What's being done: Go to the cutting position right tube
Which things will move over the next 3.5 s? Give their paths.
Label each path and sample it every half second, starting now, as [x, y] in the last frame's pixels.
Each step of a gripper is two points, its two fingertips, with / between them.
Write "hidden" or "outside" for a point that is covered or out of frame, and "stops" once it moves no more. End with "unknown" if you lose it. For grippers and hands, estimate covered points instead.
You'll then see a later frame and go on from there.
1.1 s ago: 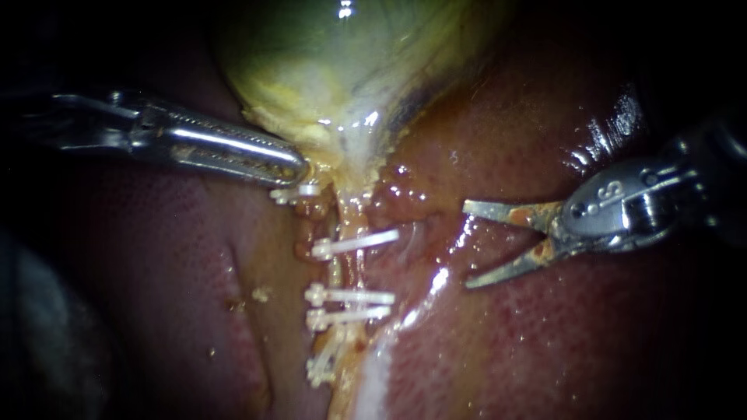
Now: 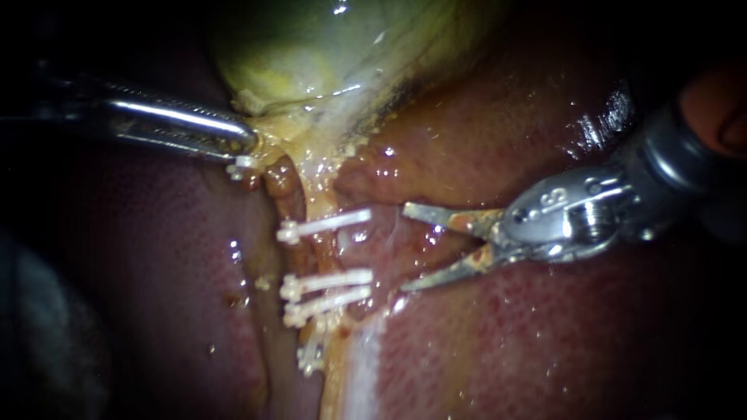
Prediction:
pale tube with white clips: [329, 264] [329, 264] [320, 267] [320, 268] [323, 268] [326, 267] [312, 260] [310, 265]
right gripper: [403, 209]/[400, 288] [354, 221]/[347, 290] [323, 231]/[312, 292] [311, 236]/[297, 293] [302, 239]/[287, 294] [294, 241]/[277, 294] [268, 243]/[240, 282] [264, 247]/[231, 286]

